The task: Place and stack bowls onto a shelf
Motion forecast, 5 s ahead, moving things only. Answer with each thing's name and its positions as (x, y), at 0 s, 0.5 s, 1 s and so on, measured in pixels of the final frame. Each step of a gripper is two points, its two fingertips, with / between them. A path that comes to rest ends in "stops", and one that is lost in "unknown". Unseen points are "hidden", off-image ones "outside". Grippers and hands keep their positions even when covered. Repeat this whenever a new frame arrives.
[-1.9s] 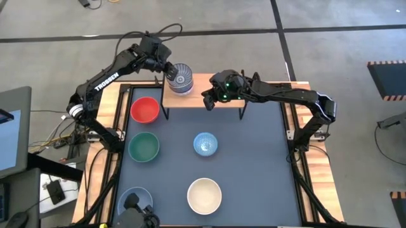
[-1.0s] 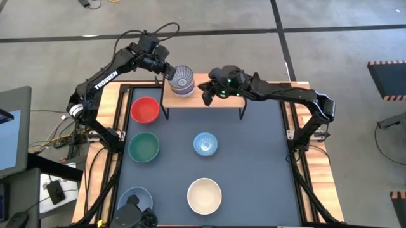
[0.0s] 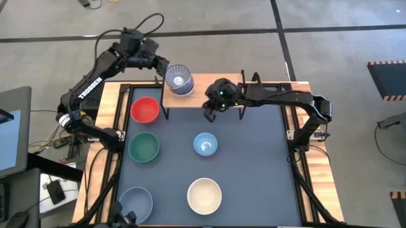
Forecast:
robot's left gripper: (166, 59)/(169, 61) (177, 71)/(180, 73) (185, 78)/(188, 81) (182, 76)/(185, 80) (172, 62)/(175, 65) (171, 63)/(174, 66) (170, 64)/(174, 67) (169, 66)/(173, 68) (168, 68)/(171, 70) (169, 73)/(172, 76) (168, 69)/(172, 71)
robot's right gripper: (201, 108)/(203, 105) (203, 127)/(206, 122) (205, 138)/(208, 133) (201, 126)/(203, 121) (187, 88)/(190, 84) (186, 77)/(188, 73) (181, 73)/(184, 69) (184, 81)/(187, 77) (186, 87)/(188, 83) (186, 88)/(189, 84) (185, 81)/(188, 77)

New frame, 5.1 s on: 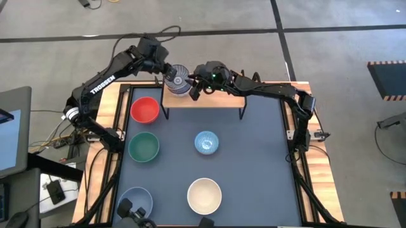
striped bowl: (178, 77) (177, 77) (177, 77) (178, 79) (178, 80) (178, 80) (178, 81) (179, 83) stops
robot's left gripper: (169, 65)/(172, 68) (168, 54)/(172, 57) (171, 57)/(175, 59) (172, 64)/(176, 66) (172, 63)/(176, 65) (173, 63)/(177, 65) (173, 62)/(176, 64) (171, 65)/(174, 67) (169, 62)/(172, 65) (163, 56)/(167, 58) (162, 70)/(166, 73)
robot's right gripper: (185, 80)/(188, 77) (185, 83)/(187, 79) (185, 84)/(188, 81) (186, 80)/(188, 77) (187, 83)/(189, 79) (184, 87)/(186, 83) (185, 93)/(187, 89) (184, 95)/(186, 91) (183, 104)/(185, 99) (186, 114)/(187, 110) (203, 131)/(205, 124)

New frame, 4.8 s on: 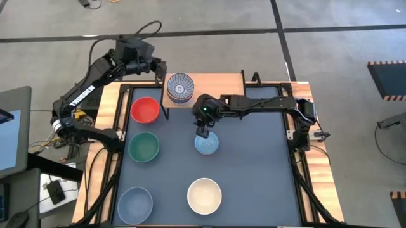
light blue patterned bowl: (207, 142) (207, 142) (204, 139) (196, 129) (187, 120) (184, 87) stops
robot's left gripper: (162, 60)/(166, 62) (162, 80)/(166, 83) (162, 81)/(166, 84) (160, 81)/(164, 84) (146, 79)/(151, 82) (145, 83)/(150, 86) (166, 104)/(168, 108) (170, 110)/(173, 113) (172, 106)/(175, 109) (174, 105)/(176, 109) (174, 103)/(176, 106)
robot's right gripper: (194, 124)/(196, 118) (208, 135)/(210, 128) (211, 134)/(212, 130) (209, 134)/(209, 133) (190, 113)/(190, 113) (187, 66)/(187, 66) (187, 75)/(187, 74) (187, 76)/(188, 74) (188, 77)/(192, 71) (196, 72)/(201, 65) (196, 73)/(201, 66)

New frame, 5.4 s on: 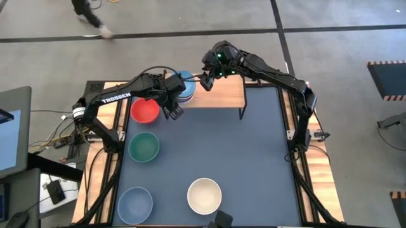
cream bowl: (204, 196) (204, 196) (204, 196) (204, 196) (205, 183) (206, 160) (217, 116) (226, 89) stops
robot's left gripper: (171, 104)/(174, 107) (164, 100)/(168, 103) (163, 112)/(167, 115) (171, 130)/(174, 134) (174, 143)/(176, 148) (168, 141)/(170, 146) (163, 133)/(166, 137) (164, 122)/(167, 126) (163, 115)/(167, 119) (162, 118)/(166, 121) (161, 132)/(164, 135)
robot's right gripper: (198, 77)/(203, 70) (203, 86)/(206, 78) (204, 135)/(204, 126) (205, 176)/(205, 167) (208, 185)/(211, 179) (207, 163)/(207, 162) (225, 102)/(226, 102) (239, 81)/(240, 81) (233, 79)/(237, 79) (233, 72)/(240, 71) (224, 74)/(227, 70)

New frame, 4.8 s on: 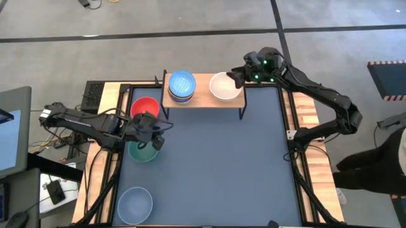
green bowl: (144, 147) (144, 147) (144, 147) (144, 147) (145, 147) (146, 148) (167, 149) (186, 144) (197, 139) (204, 134) (208, 121)
robot's left gripper: (161, 128)/(165, 131) (169, 140)/(171, 144) (159, 151)/(161, 155) (152, 154)/(154, 158) (148, 157)/(150, 161) (150, 160)/(151, 160) (164, 165)/(164, 165) (181, 157)/(180, 157) (189, 152)/(189, 152) (194, 148)/(194, 149) (195, 139)/(194, 142)
robot's right gripper: (226, 73)/(231, 69) (217, 97)/(219, 93) (218, 116)/(221, 112) (219, 120)/(222, 115) (219, 119)/(222, 114) (218, 118)/(221, 113) (217, 122)/(220, 118) (202, 135)/(207, 128) (207, 130)/(211, 124) (209, 125)/(209, 125) (210, 113)/(210, 113)

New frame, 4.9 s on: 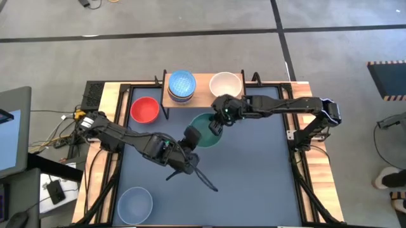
green bowl: (206, 130) (212, 96) (230, 79) (225, 85) (227, 85) (227, 85) (225, 86) (224, 87) (224, 87) stops
robot's left gripper: (195, 143)/(195, 144) (180, 116)/(182, 126) (159, 118)/(164, 127) (161, 123)/(167, 131) (157, 126)/(163, 134) (157, 137)/(162, 144) (156, 141)/(162, 148) (154, 147)/(160, 155) (153, 150)/(159, 157) (147, 164)/(151, 172) (139, 186)/(141, 192)
robot's right gripper: (209, 120)/(210, 120) (217, 86)/(217, 86) (237, 76)/(237, 75) (230, 83)/(233, 82) (230, 75)/(237, 73) (234, 80)/(241, 77) (233, 84)/(240, 80) (232, 81)/(239, 78) (233, 83)/(238, 80) (230, 85)/(235, 82) (223, 99)/(227, 95)

